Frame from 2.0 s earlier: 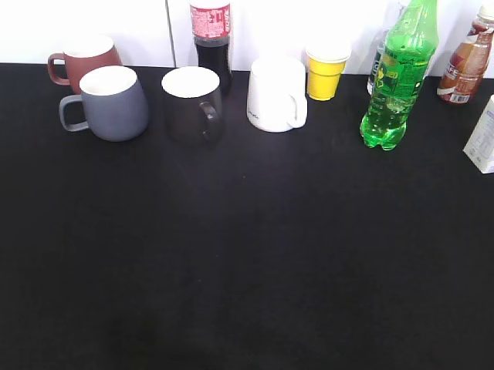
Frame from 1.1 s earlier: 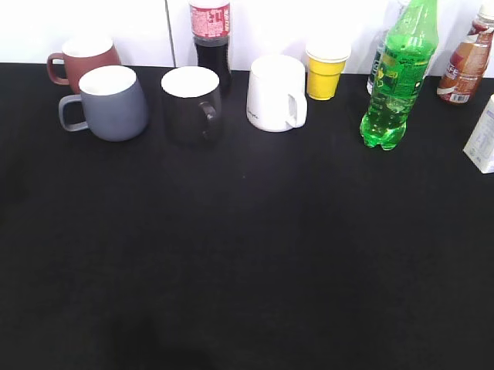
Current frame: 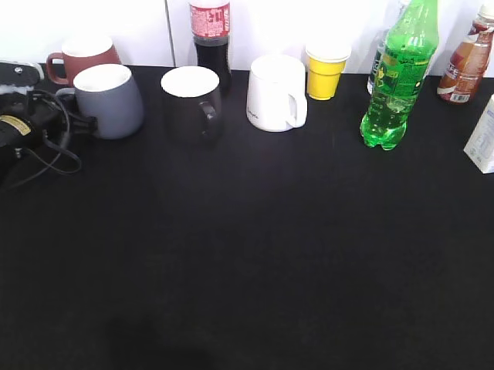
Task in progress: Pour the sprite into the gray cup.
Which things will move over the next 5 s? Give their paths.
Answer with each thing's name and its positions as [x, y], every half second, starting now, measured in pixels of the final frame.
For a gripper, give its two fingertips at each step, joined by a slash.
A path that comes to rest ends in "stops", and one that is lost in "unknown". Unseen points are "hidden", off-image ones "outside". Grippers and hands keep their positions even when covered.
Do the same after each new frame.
gray mug: [104, 102] [86, 102] [143, 162] [144, 163] [145, 165] [149, 174] [153, 183] [157, 190] stops
green Sprite bottle: [401, 72] [401, 72] [401, 72] [401, 72] [391, 73] [349, 77] [307, 81] [274, 82] [275, 73] [275, 72] [282, 55]
robot's left gripper: [73, 102]/[79, 102] [46, 89]/[52, 90] [119, 128]/[124, 131] [119, 128]/[124, 131] [118, 128]/[123, 131] [118, 127]/[122, 130] [136, 142]/[140, 146] [140, 147]/[144, 151] stops
robot's right gripper: outside outside outside [454, 87]/outside [367, 91]/[412, 88] [357, 69]/[388, 59] [267, 111]/[282, 74] [283, 73]/[291, 34] [284, 57]/[290, 17] stops

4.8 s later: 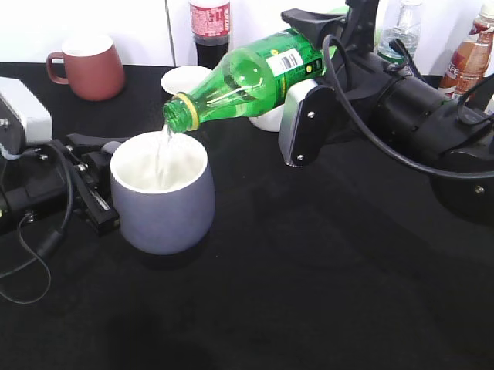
gray mug: [157, 192] [157, 193] [112, 133] [102, 109] stops
green Sprite bottle: [275, 72] [293, 29] [308, 30] [312, 32] [357, 27] [414, 21] [401, 57] [390, 69] stops
robot's left gripper: [141, 147]/[145, 151] [141, 150]/[145, 153] [57, 118]/[63, 119] [62, 94]/[67, 94] [57, 109]/[74, 111] [59, 105]/[80, 109] [67, 117]/[89, 123] [67, 118]/[89, 124] [67, 118]/[89, 124] [24, 216]/[51, 224] outside
robot's right gripper: [284, 56]/[291, 16] [276, 54]/[303, 20] [273, 56]/[305, 38] [273, 56]/[305, 38] [273, 56]/[305, 38] [357, 8]/[395, 2] [369, 79]/[398, 80] [357, 82]/[396, 83] [370, 112]/[411, 110] [431, 226]/[481, 219] outside

